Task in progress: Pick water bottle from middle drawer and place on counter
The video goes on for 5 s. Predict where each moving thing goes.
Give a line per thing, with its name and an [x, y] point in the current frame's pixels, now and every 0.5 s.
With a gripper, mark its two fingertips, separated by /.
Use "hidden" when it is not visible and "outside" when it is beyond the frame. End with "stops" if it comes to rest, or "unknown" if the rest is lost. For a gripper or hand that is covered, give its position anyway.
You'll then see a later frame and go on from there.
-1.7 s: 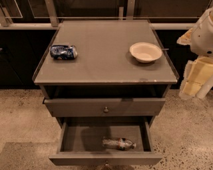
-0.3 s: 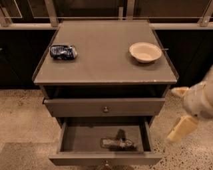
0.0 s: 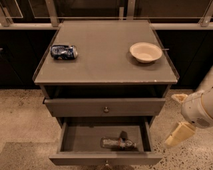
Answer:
robot gripper: [166, 145]/[172, 97] [165, 151]/[173, 105] [160, 155]/[171, 112] [153, 158]/[167, 118] [146, 160]/[163, 124] [139, 161]/[159, 128] [130, 158]/[148, 127] [129, 159]/[147, 128] [126, 159]/[143, 127] [123, 161]/[138, 129] [119, 162]/[133, 130]

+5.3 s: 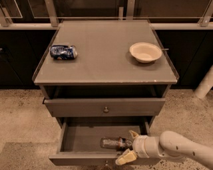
robot gripper: [117, 163]/[130, 131] [115, 158]/[126, 128] [113, 154]/[123, 125] [110, 151]/[120, 123] [108, 149]/[117, 123] [106, 149]/[115, 122] [106, 150]/[114, 124] [105, 150]/[113, 128] [104, 146]/[109, 133] stops

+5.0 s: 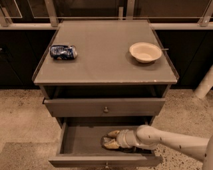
clear plastic water bottle: [119, 143] [127, 141] [139, 141] [145, 139] [147, 139] [146, 132] [143, 115] [138, 97] [134, 87] [126, 83] [111, 72]
robot gripper: [104, 145]/[108, 134] [113, 142]/[116, 131] [124, 142]/[128, 130] [129, 140]/[134, 128] [131, 140]/[135, 128] [127, 136]/[131, 121] [122, 123]/[124, 105] [115, 108]/[115, 87] [110, 99]/[110, 77] [104, 94]/[104, 74] [95, 83]/[92, 65]

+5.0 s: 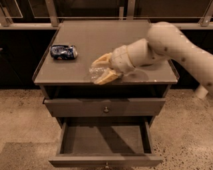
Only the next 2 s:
clear plastic water bottle: [111, 72] [95, 64] [89, 54] [87, 54] [87, 55]
robot gripper: [95, 83]/[92, 65] [84, 73]/[79, 57] [78, 64]/[73, 47] [76, 64]/[72, 47] [76, 64]/[71, 45]

